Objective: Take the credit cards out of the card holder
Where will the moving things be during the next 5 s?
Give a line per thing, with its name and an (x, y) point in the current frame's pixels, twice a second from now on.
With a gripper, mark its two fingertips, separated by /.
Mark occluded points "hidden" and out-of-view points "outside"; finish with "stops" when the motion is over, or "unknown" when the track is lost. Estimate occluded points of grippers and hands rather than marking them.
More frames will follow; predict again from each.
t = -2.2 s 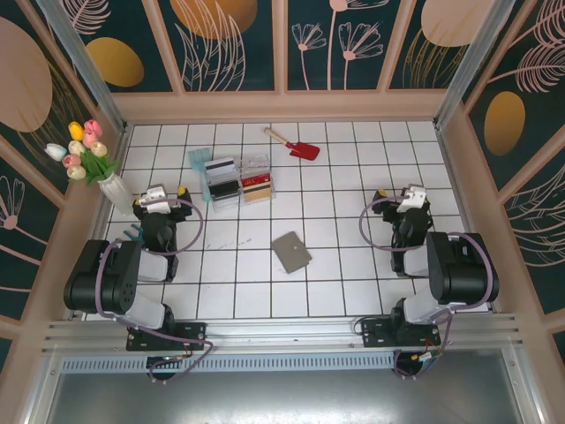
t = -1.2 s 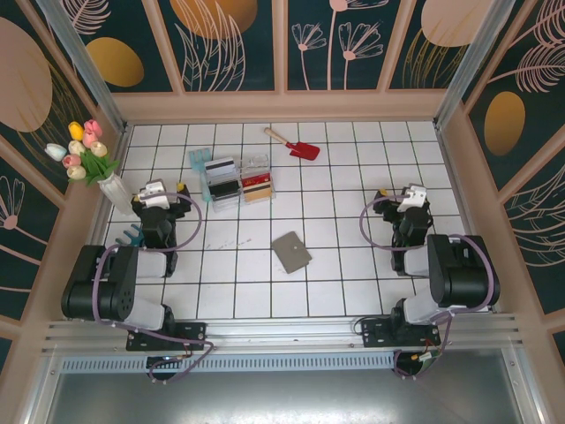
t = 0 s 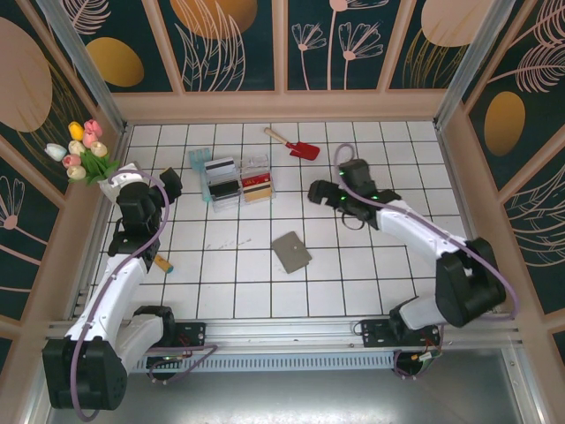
grey card holder wallet: (290, 252) (290, 252) (293, 252) (296, 237) (298, 228) (298, 228) (298, 228) (298, 228) (298, 228) stops
robot's left gripper: (137, 185)/(166, 169) (140, 186)/(169, 171) (140, 186)/(169, 171) (152, 185)/(180, 173) (187, 178)/(210, 168) (245, 181)/(265, 173) (282, 225)/(293, 221) (283, 228)/(293, 224) (287, 229)/(293, 226) (291, 229)/(296, 226) (296, 224)/(297, 224)
robot's right gripper: (312, 191)/(340, 196) (268, 243)/(296, 231) (276, 253)/(302, 240) (284, 234)/(306, 229) (283, 217)/(311, 217) (310, 213)/(330, 219) (311, 220)/(326, 224) (312, 224)/(325, 227) (311, 227)/(325, 230) (310, 228)/(325, 230) (307, 218)/(321, 220)

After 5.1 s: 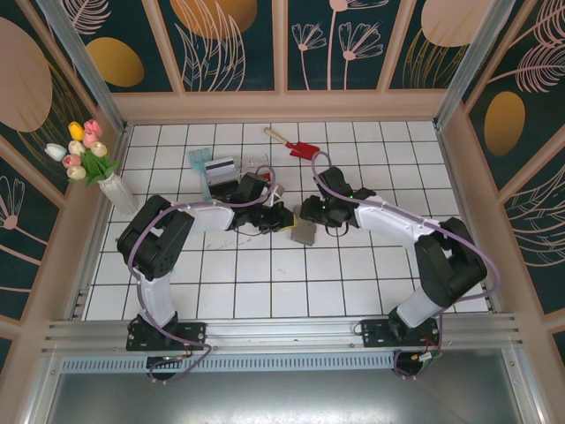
grey card holder wallet: (303, 225) (303, 225) (303, 225) (303, 225) (301, 226) (298, 227) (294, 226) (287, 224) (274, 222) (273, 222) (278, 222)
robot's left gripper: (296, 224)/(297, 224) (296, 224)/(297, 224) (295, 225)/(296, 225) (295, 225)/(295, 225) (293, 224)/(294, 224) (288, 227)/(293, 225) (269, 215)/(285, 208) (244, 223)/(264, 207) (225, 224)/(242, 205) (222, 221)/(237, 202) (249, 212)/(267, 197)
robot's right gripper: (304, 210)/(316, 212) (303, 216)/(308, 217) (302, 220)/(309, 222) (303, 220)/(310, 221) (319, 225)/(326, 227) (313, 222)/(318, 223) (315, 217)/(316, 218) (298, 210)/(298, 210) (277, 204)/(278, 205) (293, 207)/(294, 207) (311, 214)/(311, 214)

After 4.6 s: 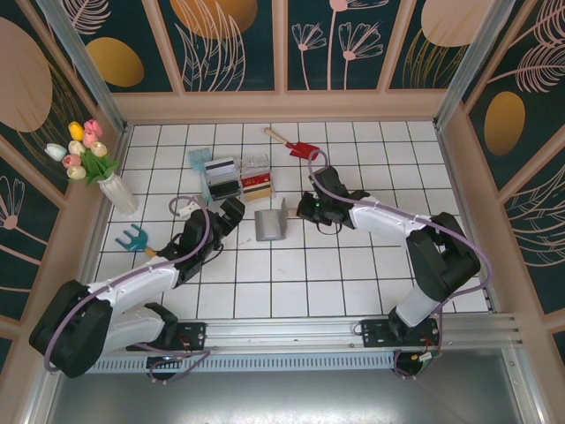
grey card holder wallet: (274, 222) (279, 222) (285, 223) stops
robot's left gripper: (224, 220)/(239, 202) (255, 215)/(273, 201) (271, 213)/(285, 204) (268, 222)/(284, 213) (275, 221)/(288, 213) (283, 219)/(296, 212) (299, 222)/(312, 216) (303, 220)/(316, 214) (302, 222)/(309, 219) (302, 225)/(303, 225) (297, 224)/(299, 223)
robot's right gripper: (299, 208)/(300, 208) (315, 215)/(315, 215) (318, 213)/(319, 213) (319, 215)/(320, 215) (319, 217)/(320, 217) (319, 217)/(320, 217) (319, 216)/(320, 216) (319, 211)/(324, 213) (328, 196)/(336, 199) (312, 209)/(312, 209) (306, 216)/(307, 217)

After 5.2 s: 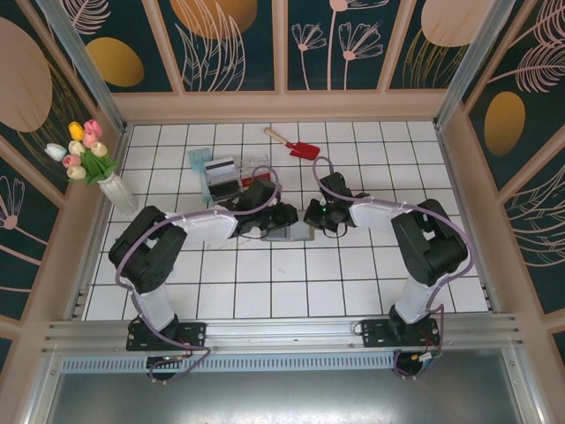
robot's left gripper: (290, 220)/(298, 216) (267, 228)/(282, 221) (269, 228)/(279, 223) (268, 229)/(274, 227) (269, 225)/(276, 222) (268, 224)/(278, 221) (270, 227)/(282, 223) (276, 227)/(287, 223) (285, 226)/(296, 222) (302, 225)/(312, 221) (303, 224)/(307, 223)
robot's right gripper: (306, 217)/(307, 217) (307, 217)/(308, 218) (307, 218)/(308, 219) (304, 219)/(305, 219) (304, 219)/(305, 219) (304, 219)/(305, 219) (304, 219)/(305, 219) (304, 219)/(304, 219) (304, 218)/(304, 219) (318, 200)/(319, 201) (321, 201)/(322, 201)

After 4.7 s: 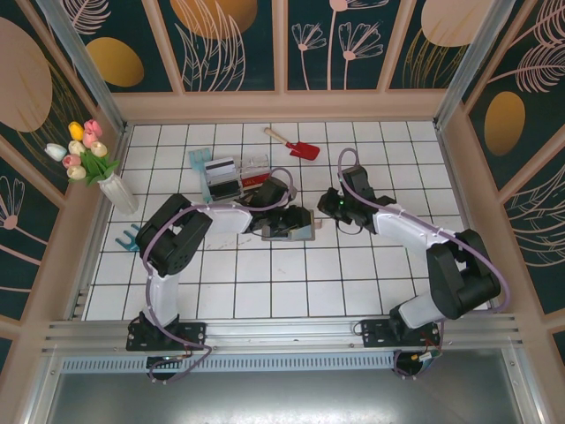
robot's left gripper: (304, 225)/(313, 222) (302, 219)/(304, 218) (281, 225)/(285, 223) (271, 225)/(275, 223) (272, 219)/(275, 217) (269, 222)/(273, 220) (269, 222)/(273, 220) (268, 221)/(273, 218) (274, 223)/(277, 221) stops
robot's right gripper: (321, 201)/(322, 201) (317, 200)/(317, 200) (293, 202)/(297, 203) (284, 217)/(286, 217) (287, 219)/(290, 219) stops

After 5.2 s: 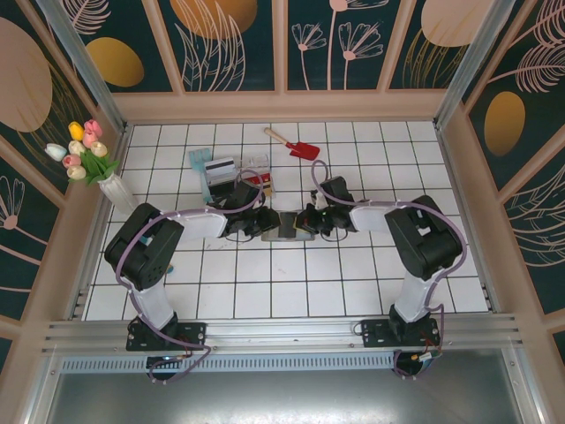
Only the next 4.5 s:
black credit card: (287, 224) (298, 216) (297, 193) (294, 181) (292, 169) (274, 155) (244, 163) (227, 176) (223, 183) (224, 186)
robot's left gripper: (273, 226)/(279, 222) (271, 221)/(283, 214) (273, 194)/(285, 183) (284, 180)/(286, 176) (287, 171)/(287, 171) (269, 153)/(270, 153) (238, 165)/(238, 166) (224, 176)/(224, 176) (219, 186)/(219, 186) (221, 184)/(221, 184)
robot's right gripper: (295, 222)/(295, 222) (304, 213)/(305, 214) (305, 192)/(305, 192) (302, 177)/(302, 177) (300, 171)/(302, 173) (310, 170)/(329, 172) (312, 181)/(333, 183) (315, 189)/(337, 191) stops

